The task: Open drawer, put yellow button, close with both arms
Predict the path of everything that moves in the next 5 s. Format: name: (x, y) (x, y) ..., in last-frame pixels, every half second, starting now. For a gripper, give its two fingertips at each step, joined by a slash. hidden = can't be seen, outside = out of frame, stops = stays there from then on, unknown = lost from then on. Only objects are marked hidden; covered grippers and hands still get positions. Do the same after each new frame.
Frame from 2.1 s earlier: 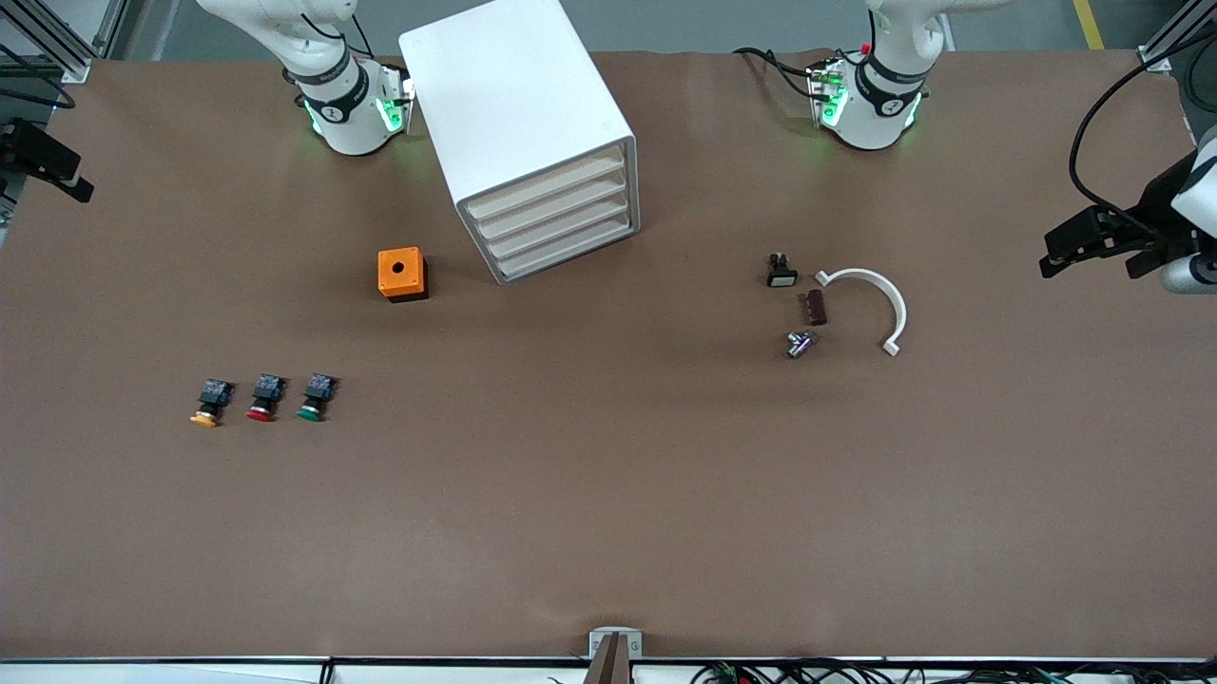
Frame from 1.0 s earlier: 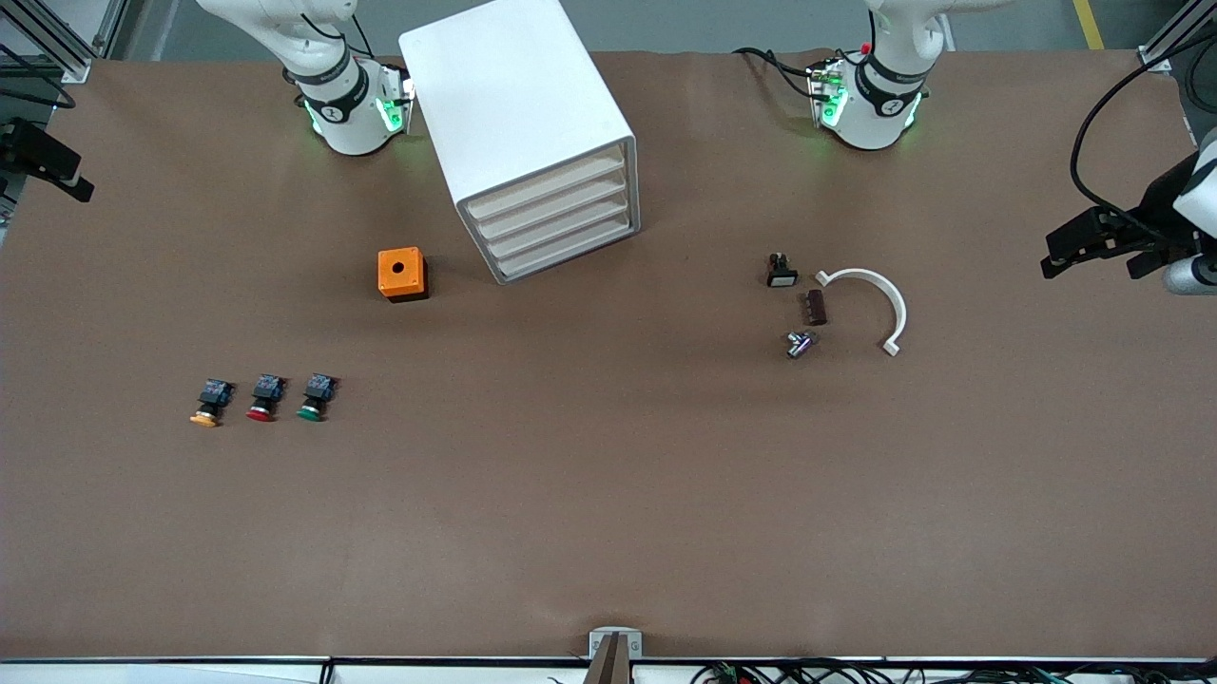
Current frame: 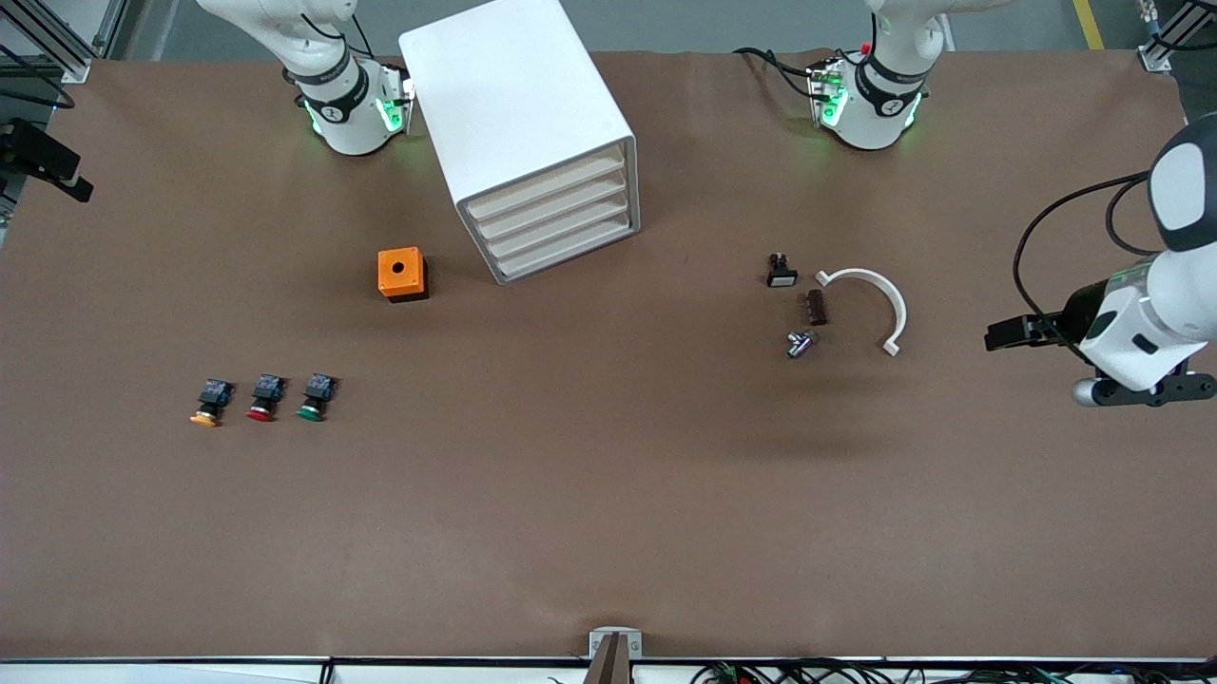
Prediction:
robot's left gripper: (991, 343)/(1057, 338) (905, 367)/(965, 348) (832, 333)/(887, 307) (768, 309)/(811, 266) (715, 303)/(739, 251) (684, 272)/(699, 224) (661, 247)/(671, 206) (632, 218)/(636, 183) (622, 210)/(624, 189) (608, 198)/(610, 176) (598, 186)/(599, 164)

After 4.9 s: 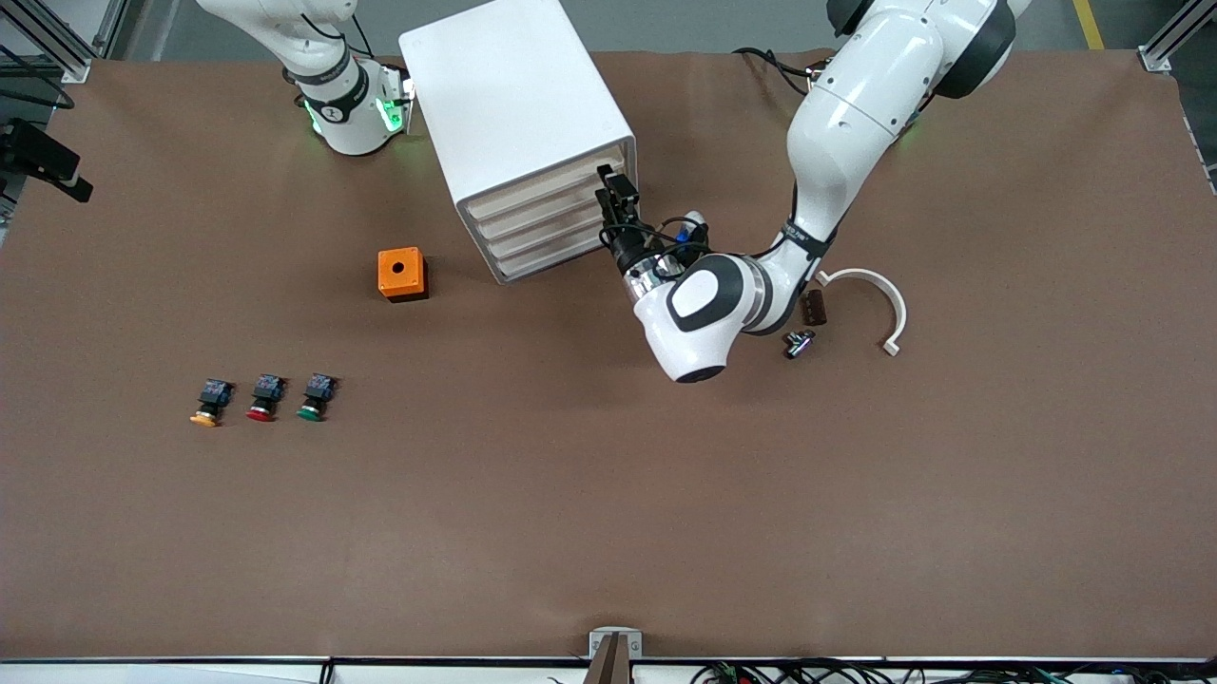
white drawer: (527, 125) (527, 125) (527, 125) (532, 137) (541, 160) (551, 182) (557, 196) (561, 206) stops
robot's left gripper: (600, 189)/(601, 167) (591, 178)/(593, 156) (584, 169)/(585, 156) (584, 170)/(585, 161) (595, 199)/(596, 190) (609, 227)/(611, 217) (620, 243)/(621, 231) (623, 248)/(625, 237) (628, 269)/(633, 238) (628, 290)/(646, 243) (651, 311)/(685, 260)
robot's right gripper: (4, 190)/(85, 195) (4, 190)/(85, 195) (4, 190)/(85, 195) (4, 190)/(85, 195) outside/(82, 199) outside/(81, 200) (37, 243)/(112, 248) (56, 285)/(127, 291) (43, 293)/(112, 302) (92, 342)/(151, 353) (141, 369)/(190, 380)

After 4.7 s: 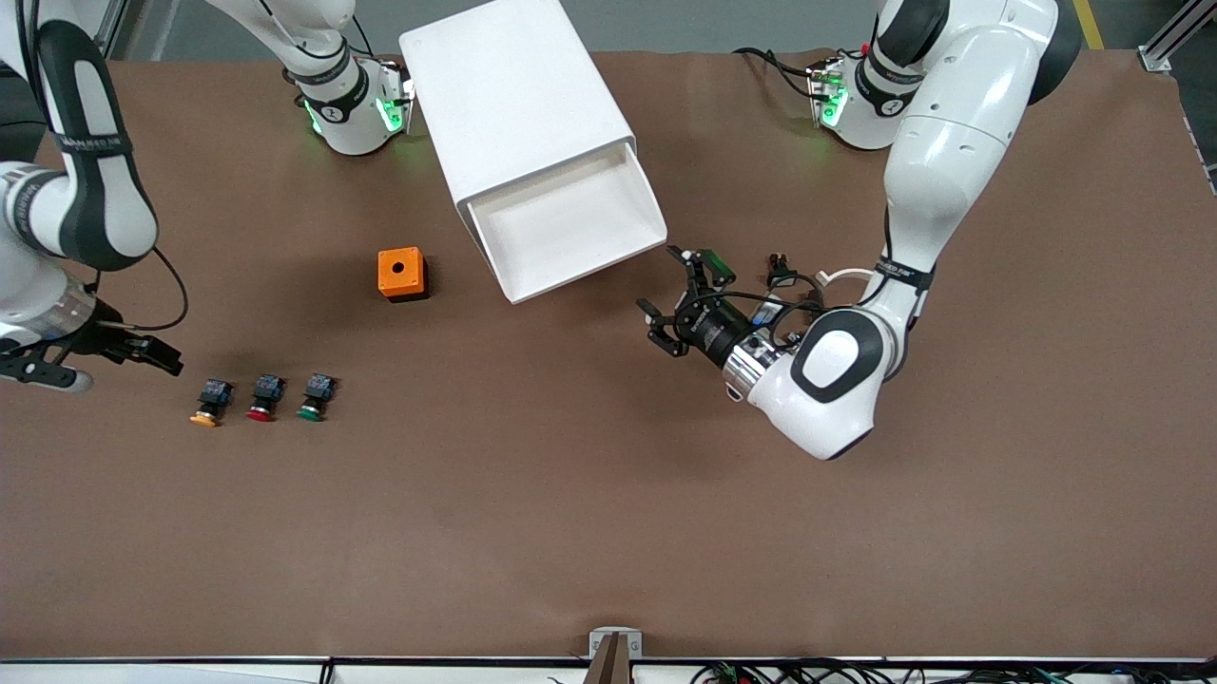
yellow push button: (211, 403) (211, 403) (211, 403) (211, 403) (207, 402) (202, 401) (248, 378) (320, 342) (447, 271) (527, 222) (550, 221)
robot's left gripper: (639, 297)/(666, 249) (672, 325)/(710, 278) (706, 354)/(745, 313) (724, 393)/(763, 355) (732, 413)/(776, 379) (756, 409)/(805, 374) (745, 402)/(797, 368) (701, 376)/(753, 344) (690, 371)/(743, 340) (669, 357)/(723, 330) (669, 357)/(723, 329)
robot's right gripper: (118, 358)/(171, 369) (160, 382)/(207, 393) (181, 389)/(226, 401) (185, 388)/(229, 400) (197, 389)/(231, 398) (202, 389)/(222, 394) (209, 368)/(230, 377) (329, 320)/(348, 335) (476, 245)/(493, 264) (544, 194)/(559, 212) (559, 208)/(573, 227)

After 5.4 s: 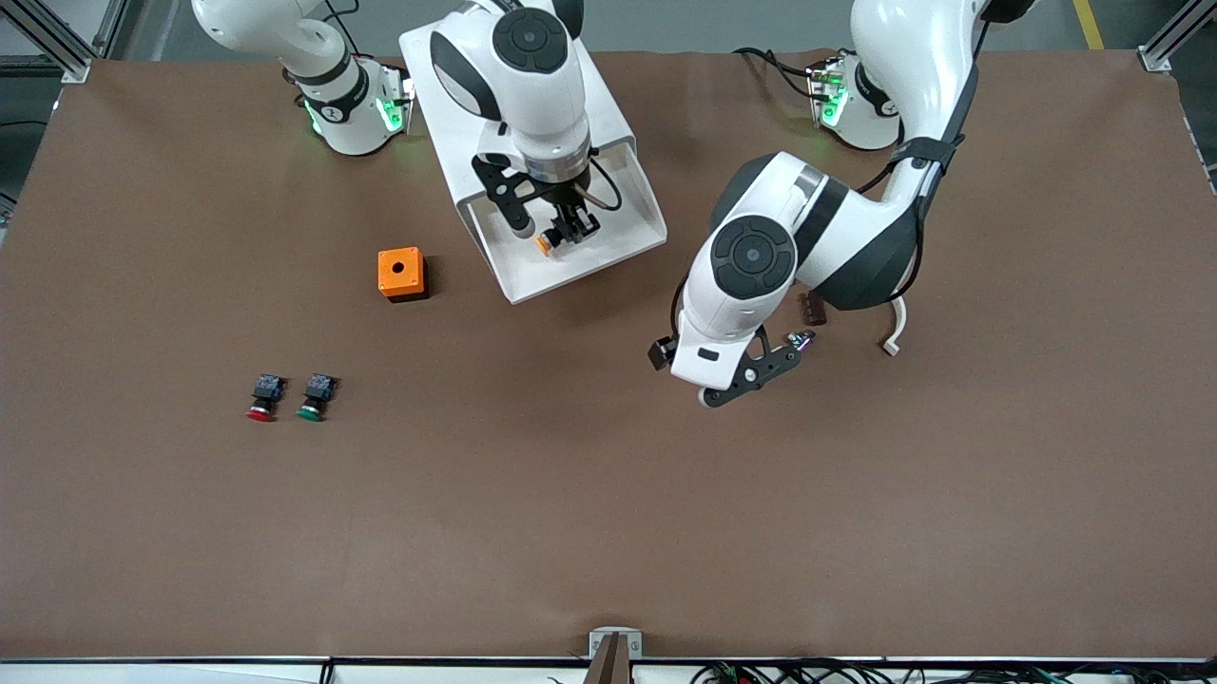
white drawer: (563, 209) (563, 209) (563, 209) (563, 209) (563, 209) (562, 208) (561, 207) (554, 192) (545, 172) (538, 156) (533, 142)
yellow push button: (557, 234) (566, 241) (571, 239) (571, 239) (570, 239) (570, 239) (569, 239) (561, 225) (551, 204) hidden hidden
robot's left gripper: (670, 358)/(724, 330) (669, 357)/(722, 329) (663, 361)/(718, 336) (653, 354)/(708, 330) (618, 327)/(674, 308) (597, 309)/(652, 293) (577, 289)/(632, 275) (561, 273)/(616, 260) (547, 255)/(602, 245) (532, 235)/(586, 225) (528, 227)/(582, 217)
robot's right gripper: (566, 218)/(579, 237) (575, 224)/(587, 244) (559, 196)/(589, 241) (408, 208)/(468, 244) (163, 235)/(238, 244) (22, 245)/(97, 246) (83, 257)/(155, 266) (106, 277)/(178, 285) (81, 270)/(154, 281) (74, 255)/(147, 266) (82, 238)/(154, 250)

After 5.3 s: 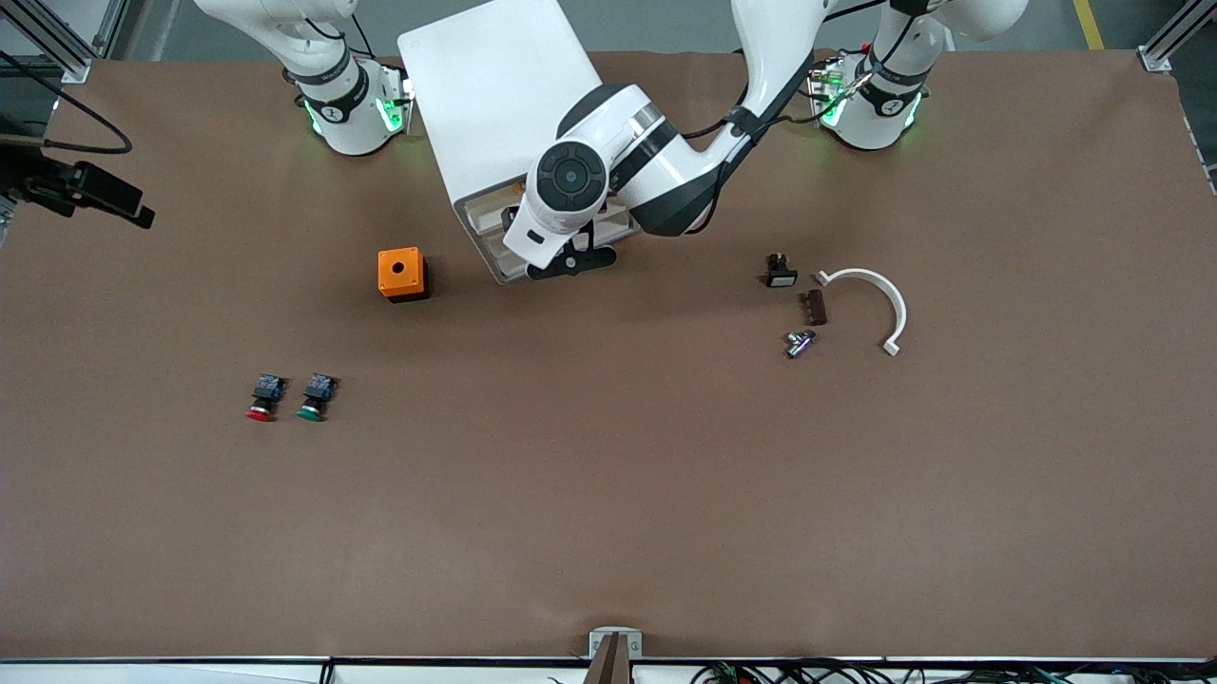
robot's left gripper: (525, 221)/(578, 211) (516, 210)/(569, 199) (515, 210)/(569, 199) (509, 203)/(562, 191) (510, 208)/(563, 195) (534, 251)/(587, 232) (617, 290)/(670, 264) (680, 327)/(731, 295) (745, 352)/(799, 327) (868, 302)/(929, 298) (992, 235)/(1058, 238)
robot's right gripper: (76, 210)/(148, 221) (35, 181)/(113, 189) (22, 183)/(106, 185) (39, 175)/(123, 176) (45, 172)/(128, 172) (43, 171)/(126, 171) (34, 170)/(115, 170) (31, 169)/(109, 170) (37, 169)/(117, 169) stops

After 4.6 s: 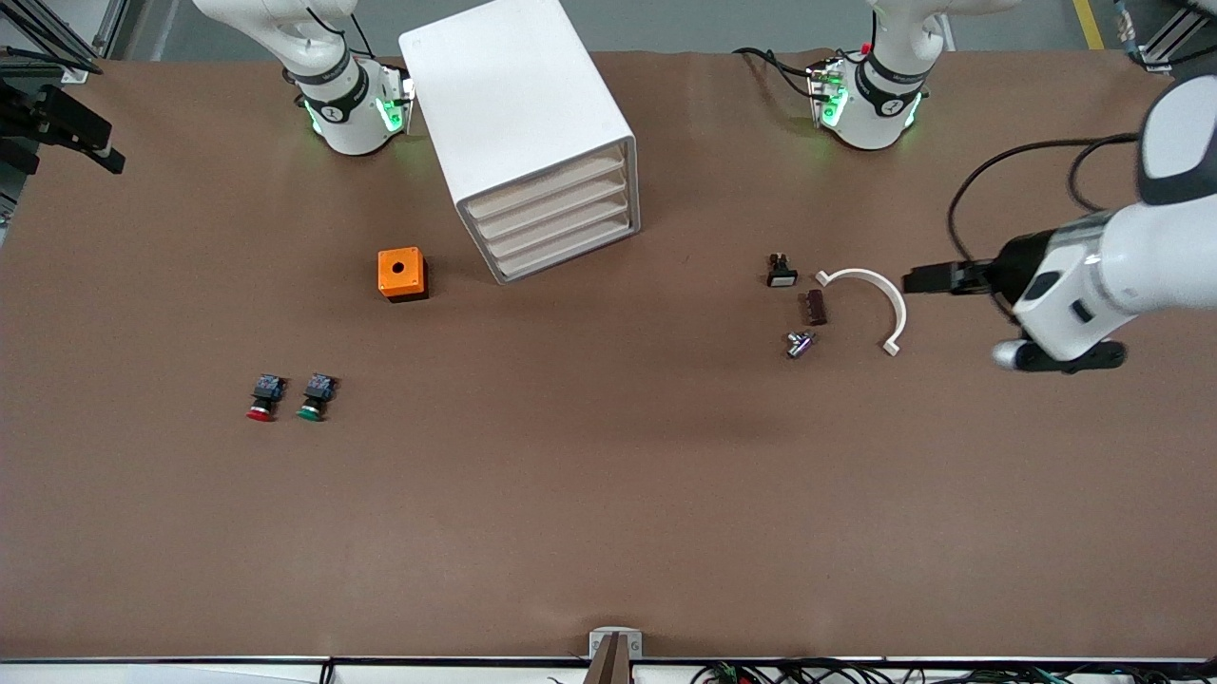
robot's left gripper: (903, 286)/(966, 285) (1000, 230)/(1065, 233) (1020, 257)/(1089, 259) (1064, 308)/(1142, 310) (1028, 307)/(1107, 312) (1034, 304)/(1111, 308) (1038, 297)/(1117, 298) (1044, 297)/(1122, 298) (1037, 289)/(1114, 290) (1028, 288)/(1105, 290) (1058, 288)/(1136, 287)

